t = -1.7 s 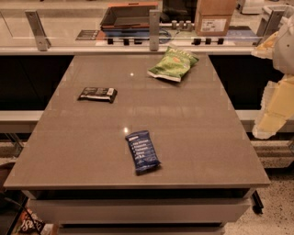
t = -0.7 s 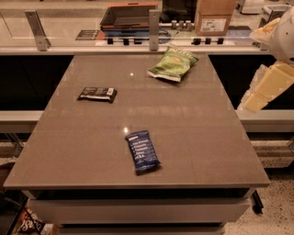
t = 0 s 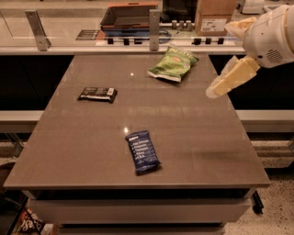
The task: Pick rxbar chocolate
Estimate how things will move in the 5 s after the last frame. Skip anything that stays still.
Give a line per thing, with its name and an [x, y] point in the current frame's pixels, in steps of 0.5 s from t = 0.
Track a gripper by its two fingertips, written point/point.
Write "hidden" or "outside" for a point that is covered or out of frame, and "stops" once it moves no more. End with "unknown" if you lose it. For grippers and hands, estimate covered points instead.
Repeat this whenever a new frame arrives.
robot gripper: [209, 94]/[226, 27] [182, 91]/[197, 32] [173, 90]/[186, 34] [164, 92]/[175, 40] [154, 95]/[163, 45] [142, 98]/[151, 51] [130, 101]/[140, 56] [122, 104]/[132, 60] [117, 106]/[125, 65] [112, 107]/[120, 68] [107, 108]/[117, 69]

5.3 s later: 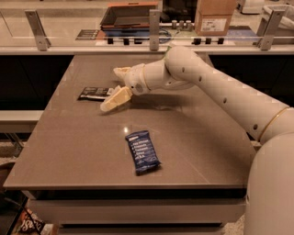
black chocolate RXBAR: [98, 95] [98, 95] [98, 95] [97, 95] [96, 95] [95, 96] [95, 96] [98, 94] [100, 89] [101, 83] [101, 77]
robot gripper: [102, 108]/[114, 70] [99, 110]/[114, 73] [96, 110]/[111, 76] [95, 109]/[106, 81] [93, 104]/[101, 86] [93, 100]/[98, 88] [92, 100]/[97, 88] [95, 98]/[99, 86] [97, 93]/[101, 81] [99, 87]/[103, 74] [100, 82]/[103, 69]

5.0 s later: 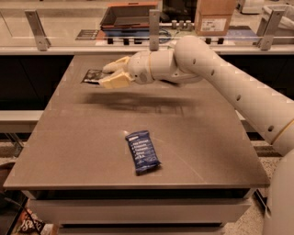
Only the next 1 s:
black chocolate RXBAR: [101, 77] [101, 72] [100, 66]
robot gripper: [100, 82]/[103, 69] [99, 77]/[103, 63] [98, 71]/[102, 56]

